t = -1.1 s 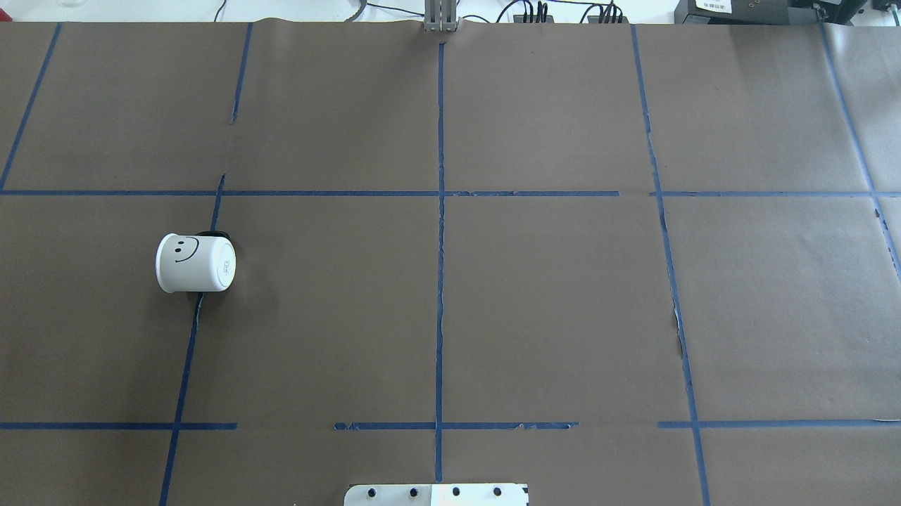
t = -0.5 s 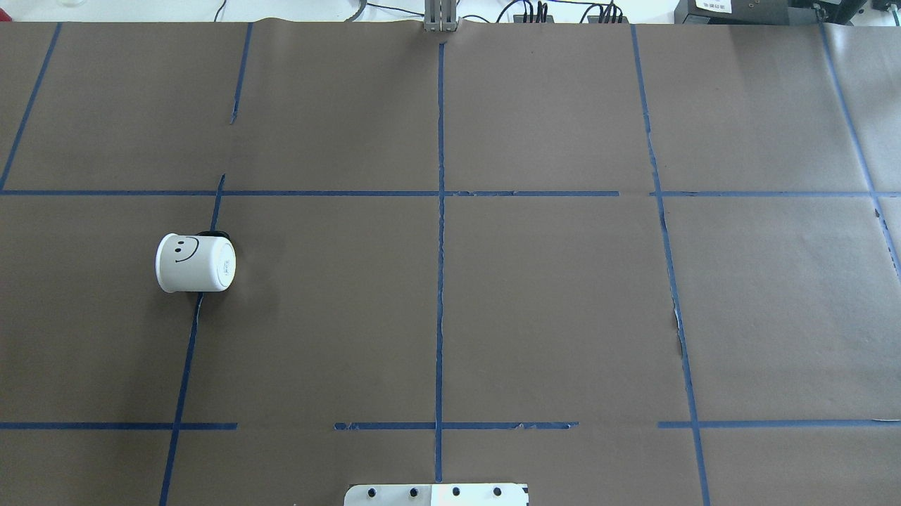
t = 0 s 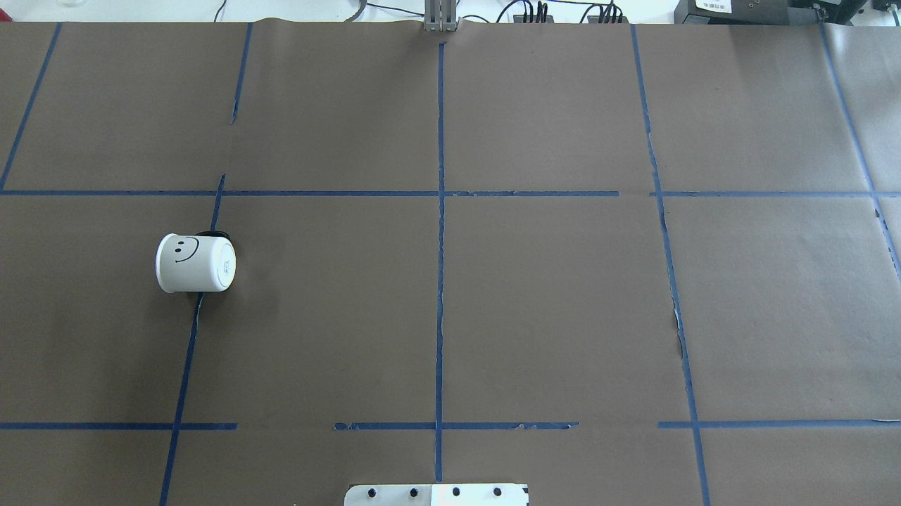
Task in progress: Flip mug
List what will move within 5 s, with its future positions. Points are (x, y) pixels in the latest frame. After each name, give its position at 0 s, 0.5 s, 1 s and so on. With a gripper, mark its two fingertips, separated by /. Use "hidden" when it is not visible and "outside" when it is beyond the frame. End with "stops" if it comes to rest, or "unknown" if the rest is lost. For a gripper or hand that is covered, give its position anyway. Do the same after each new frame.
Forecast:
white smiley mug: (196, 263) (196, 263) (196, 263) (196, 263) (199, 265) (203, 266) (222, 253) (238, 225) (260, 207) (282, 198) (344, 219)
robot's left gripper: outside outside (17, 209)/(52, 193) (90, 213)/(106, 200) (161, 233)/(175, 222) (190, 254)/(202, 242) (224, 254)/(227, 251) (246, 208)/(246, 206) (262, 194)/(264, 193) (317, 182)/(320, 181) (385, 216)/(387, 214)

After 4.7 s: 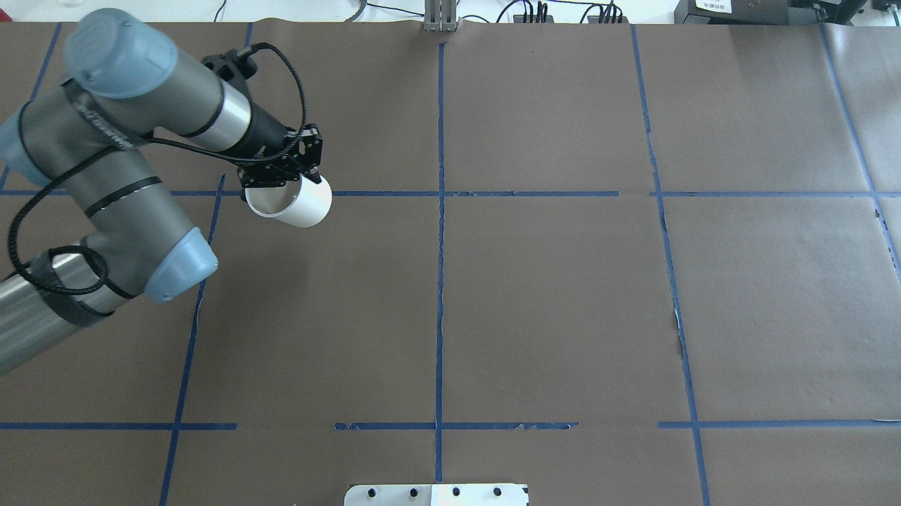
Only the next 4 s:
white smiley mug: (289, 198) (392, 236) (418, 259) (438, 280) stops
robot's left gripper: (342, 194)/(345, 193) (426, 234)/(429, 233) (459, 269)/(462, 268) (434, 273)/(469, 260) (385, 212)/(443, 194) (178, 158)/(240, 159) outside outside outside

